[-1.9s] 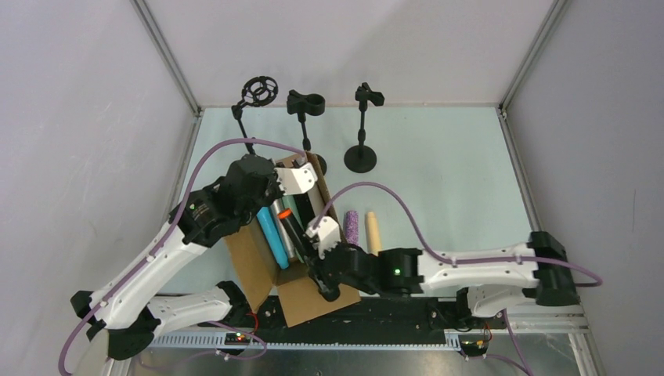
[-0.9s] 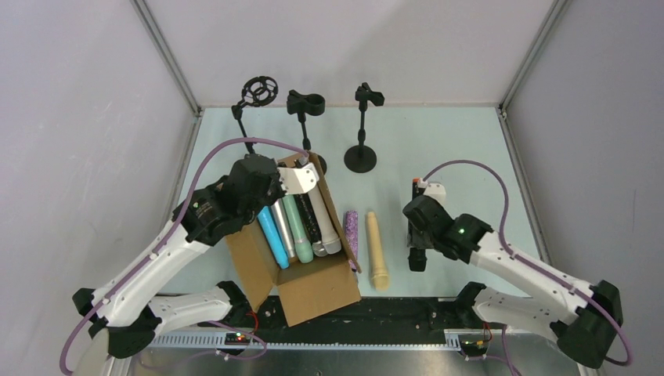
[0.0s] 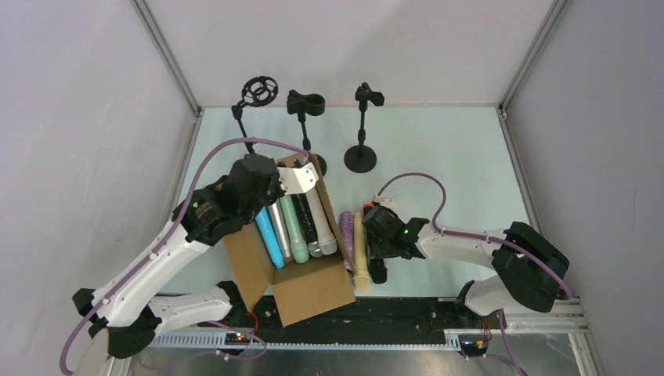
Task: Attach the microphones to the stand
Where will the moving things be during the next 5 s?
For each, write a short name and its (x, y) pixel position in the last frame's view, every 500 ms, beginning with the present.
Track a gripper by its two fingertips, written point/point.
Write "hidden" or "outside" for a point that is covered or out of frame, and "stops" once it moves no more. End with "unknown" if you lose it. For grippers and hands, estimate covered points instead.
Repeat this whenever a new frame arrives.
black glitter microphone with silver head: (305, 217) (299, 218) (298, 218) (298, 218) (298, 218) (297, 218) (297, 218) (296, 218) stops
robot's right gripper: (368, 253)/(379, 253) (362, 259)/(374, 258) (363, 262)/(387, 261) (358, 241)/(381, 237) (298, 253)/(321, 237) (300, 241)/(323, 228) (298, 238)/(321, 228) (313, 232)/(320, 229) (295, 244)/(299, 241) (281, 240)/(296, 233) (274, 244)/(289, 236)

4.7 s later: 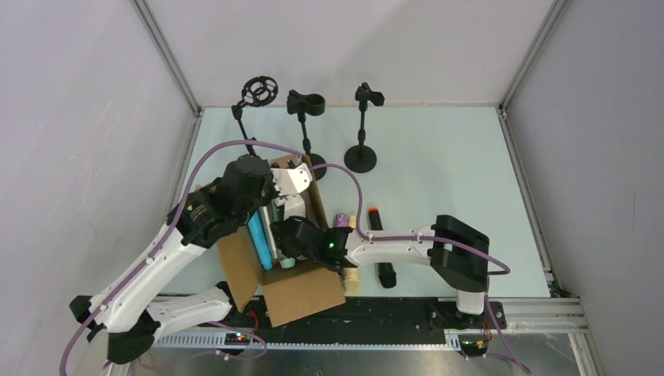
black microphone with orange tip: (381, 247) (381, 247) (381, 247) (381, 247) (381, 247) (381, 247) (375, 248) (363, 250) stops
mint green microphone: (281, 230) (279, 230) (288, 232) (325, 226) (382, 220) (406, 231) (390, 238) (378, 239) (379, 240) (384, 239) (386, 239)
robot's right gripper: (277, 243)/(292, 235) (273, 243)/(285, 237) (282, 244)/(292, 239) (313, 256)/(323, 249) (379, 225)/(390, 223) (402, 245)/(413, 244) (386, 251)/(397, 249) (371, 254)/(381, 252) (371, 251)/(390, 248) (349, 224)/(370, 217) (278, 258)/(296, 241)

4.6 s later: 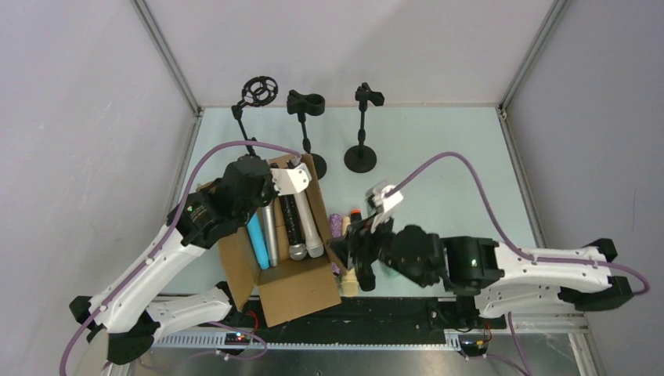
black microphone with orange tip: (361, 250) (361, 250) (361, 250) (361, 250) (361, 250) (361, 250) (368, 249) (380, 247) (390, 244) (398, 242) (400, 241)
mint green microphone: (386, 239) (386, 239) (386, 239) (386, 239) (386, 239) (385, 239) (387, 239) (395, 235) (404, 233) (412, 230) (415, 229)
silver microphone: (269, 227) (269, 227) (267, 227) (265, 226) (265, 226) (265, 226) (280, 229) (310, 230) (372, 212) (425, 199) (433, 208)
purple glitter microphone: (335, 252) (335, 252) (335, 252) (335, 252) (335, 252) (335, 252) (341, 254) (349, 255) stops
cream microphone: (349, 256) (349, 256) (349, 256) (349, 256) (349, 256) (349, 256) (354, 256) (363, 256) stops
robot's right gripper: (326, 240)/(346, 226) (272, 255)/(289, 240) (252, 231)/(269, 221) (256, 227)/(272, 219) (260, 228)/(276, 221) (263, 231)/(278, 224) (274, 231)/(283, 227) (306, 243)/(315, 237) (375, 197)/(385, 196) (436, 198)/(447, 199) (436, 214)/(446, 213)

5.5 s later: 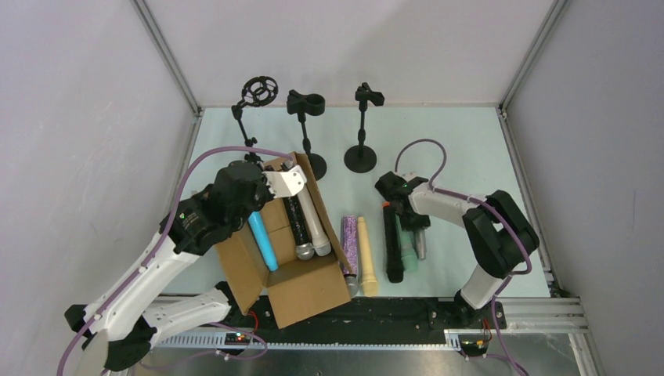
black microphone with orange tip: (392, 242) (374, 245) (358, 250) stops
mint green microphone: (406, 233) (389, 237) (371, 242) stops
silver microphone: (417, 219) (402, 235) (386, 245) stops
blue microphone: (261, 235) (259, 234) (252, 233) (248, 233) (249, 233) (249, 233) (250, 233) (250, 233) (255, 234) (271, 238) (285, 242)
purple glitter microphone: (351, 256) (344, 256) (331, 256) stops
cream microphone: (366, 256) (358, 257) (344, 261) stops
black glitter microphone with silver head: (296, 219) (294, 219) (288, 220) stops
white microphone: (311, 217) (310, 217) (303, 218) stops
robot's right gripper: (416, 228)/(425, 226) (395, 245)/(404, 243) (380, 253)/(390, 250) (374, 250)/(394, 248) (355, 227)/(377, 223) (273, 258)/(290, 242) (251, 250)/(267, 234) (239, 233)/(256, 221) (247, 235)/(255, 229) (261, 237)/(270, 230) (299, 251)/(308, 243)

